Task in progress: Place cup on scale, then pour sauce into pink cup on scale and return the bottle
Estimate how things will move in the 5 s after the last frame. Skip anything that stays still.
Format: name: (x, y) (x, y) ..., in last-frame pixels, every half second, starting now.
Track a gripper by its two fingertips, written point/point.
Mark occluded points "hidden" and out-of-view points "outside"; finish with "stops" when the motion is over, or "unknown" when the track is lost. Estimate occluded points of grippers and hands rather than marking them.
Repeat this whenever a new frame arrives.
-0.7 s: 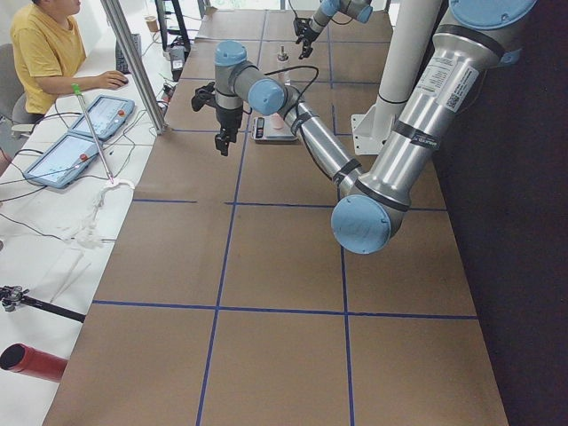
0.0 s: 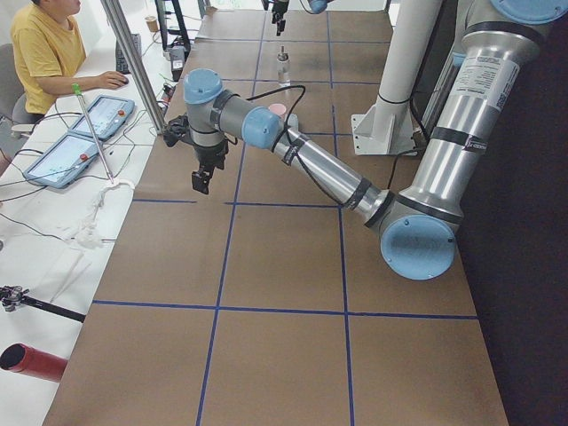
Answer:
robot's left gripper: (206, 192)/(220, 170) (210, 228)/(224, 202) (208, 238)/(224, 212) (214, 258)/(227, 231) (223, 277)/(232, 247) (220, 300)/(226, 267) (215, 303)/(223, 270) (213, 302)/(221, 269) stops
robot's right gripper: (281, 36)/(276, 24) (273, 24)/(271, 16) (270, 18)/(268, 11) (270, 17)/(268, 10) (269, 13)/(267, 6) (268, 11)/(267, 4) (267, 9)/(266, 2) stops

